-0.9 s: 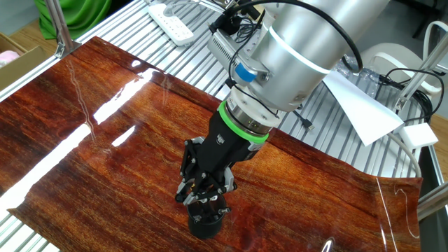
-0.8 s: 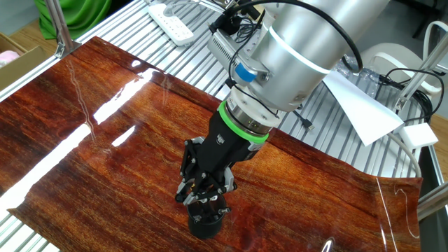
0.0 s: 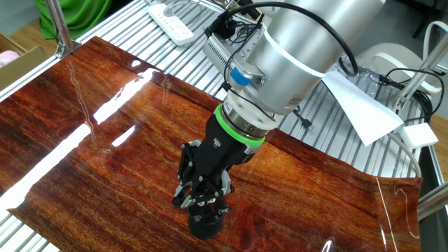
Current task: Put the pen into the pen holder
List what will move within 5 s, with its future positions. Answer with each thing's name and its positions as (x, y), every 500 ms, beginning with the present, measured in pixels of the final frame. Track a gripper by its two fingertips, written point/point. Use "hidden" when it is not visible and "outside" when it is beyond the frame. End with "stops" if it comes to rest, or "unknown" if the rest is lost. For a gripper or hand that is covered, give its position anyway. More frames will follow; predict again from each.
gripper: (183, 206)/(180, 201) (183, 207)/(180, 202) (183, 209)/(180, 204) (183, 209)/(180, 204) (185, 209)/(182, 204) (185, 209)/(182, 204) (188, 205)/(185, 200) (189, 205)/(186, 200) (192, 207)/(185, 195) (193, 201)/(184, 186) (189, 182)/(187, 179)

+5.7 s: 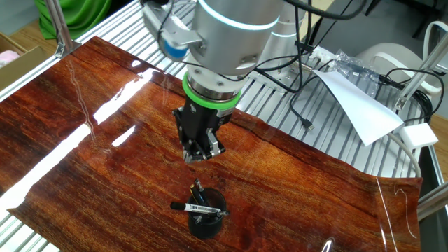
gripper: (188, 161)/(188, 161) (196, 150)/(196, 150) (208, 135)/(208, 135) (208, 137)/(208, 137) (203, 143)/(203, 143) (208, 139)/(208, 139) (206, 144)/(206, 144) (194, 156)/(194, 156) (195, 156)/(195, 156) (209, 141)/(209, 141) (211, 138)/(211, 138)

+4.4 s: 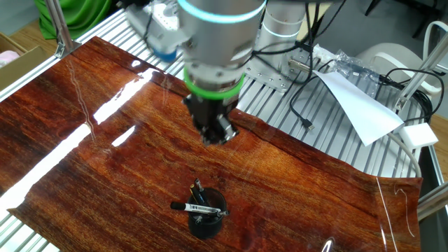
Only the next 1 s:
gripper: (206, 145)/(206, 145) (211, 137)/(211, 137) (212, 137)/(212, 137)

